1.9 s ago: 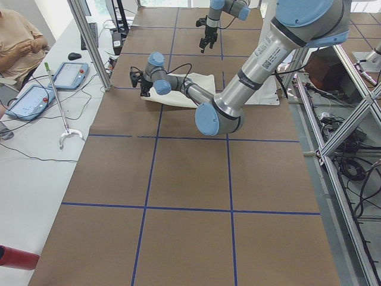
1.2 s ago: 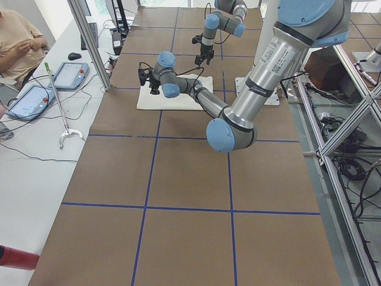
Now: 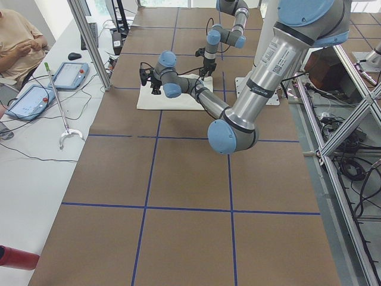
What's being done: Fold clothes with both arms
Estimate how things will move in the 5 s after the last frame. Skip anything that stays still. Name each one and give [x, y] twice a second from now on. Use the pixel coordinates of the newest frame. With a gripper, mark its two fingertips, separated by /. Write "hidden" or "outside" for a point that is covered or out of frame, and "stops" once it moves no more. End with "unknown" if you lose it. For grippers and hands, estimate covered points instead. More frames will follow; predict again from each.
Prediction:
robot's left gripper: [153, 94]/[152, 88] [153, 94]/[152, 88] [153, 94]/[152, 88] [162, 95]/[160, 89] [190, 103]/[187, 95] [202, 108]/[198, 101] [207, 111]/[204, 104] [213, 109]/[210, 104] [213, 106]/[213, 106] [217, 96]/[217, 96] [202, 87]/[202, 86]
robot's right gripper: [203, 81]/[210, 77] [205, 81]/[209, 78] [207, 80]/[207, 79] [207, 76]/[208, 76] [207, 75]/[208, 75] [206, 74]/[207, 74] [206, 74]/[207, 73] [206, 74]/[207, 73] [206, 73]/[207, 73] [209, 68]/[209, 67] [199, 60]/[200, 60]

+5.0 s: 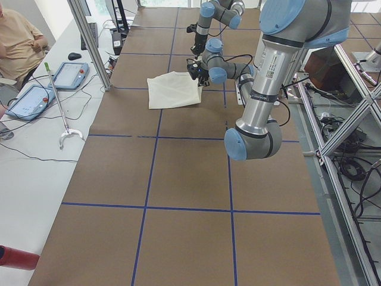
cream shirt: [175, 90] [170, 91] [166, 91] [164, 90] stops
robot's left gripper: [204, 87]/[204, 87] [183, 87]/[183, 87] [167, 91]/[167, 91] [149, 102]/[149, 100] [142, 104]/[141, 96] [153, 98]/[152, 91] [165, 96]/[165, 96] [171, 100]/[171, 100] [172, 102]/[172, 102] [172, 97]/[172, 96] [177, 97]/[177, 97]
robot's right gripper: [201, 61]/[201, 61] [181, 62]/[181, 62] [164, 67]/[165, 67] [153, 73]/[154, 73] [142, 67]/[148, 64] [148, 75]/[155, 72] [154, 79]/[155, 78] [155, 79]/[155, 79] [155, 79]/[155, 79] [156, 81]/[156, 81] [156, 82]/[156, 82]

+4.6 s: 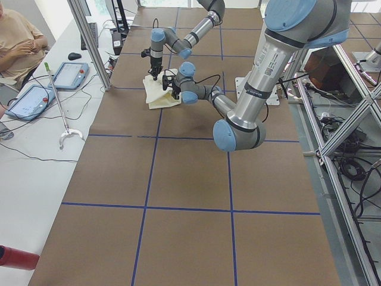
robot's left gripper: [172, 96]/[172, 96] [178, 98]/[178, 98] [187, 97]/[187, 97] [191, 96]/[191, 96] [184, 100]/[184, 99] [178, 99]/[178, 99] [176, 97]/[176, 97] [183, 94]/[183, 94] [190, 93]/[190, 93] [186, 85]/[186, 85] [179, 89]/[179, 89]

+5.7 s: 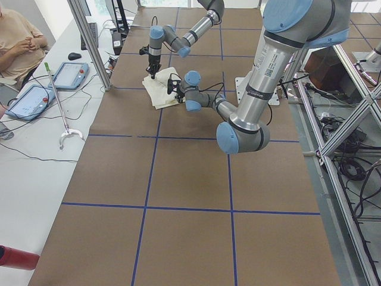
robot's left gripper: [177, 97]/[177, 97] [179, 97]/[179, 97] [187, 94]/[187, 93] [186, 93]/[187, 93] [163, 118]/[165, 114] [136, 158]/[146, 146] [127, 177]/[137, 159] [141, 185]/[151, 166] [145, 189]/[155, 170] [145, 187]/[154, 168] [143, 185]/[153, 167]
robot's right gripper: [154, 80]/[154, 80] [153, 79]/[153, 79] [153, 79]/[153, 79] [151, 64]/[152, 64] [155, 36]/[160, 34] [169, 18]/[172, 15] [183, 15]/[184, 11] [187, 12]/[187, 7] [188, 13]/[189, 8] stops

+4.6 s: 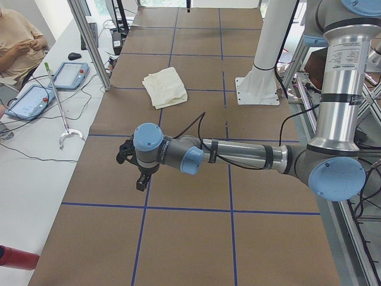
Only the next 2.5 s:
robot's left gripper: [144, 187]/[154, 168] [143, 185]/[153, 166] [143, 185]/[153, 166] [145, 188]/[154, 169] [159, 195]/[167, 175] [177, 202]/[181, 182]

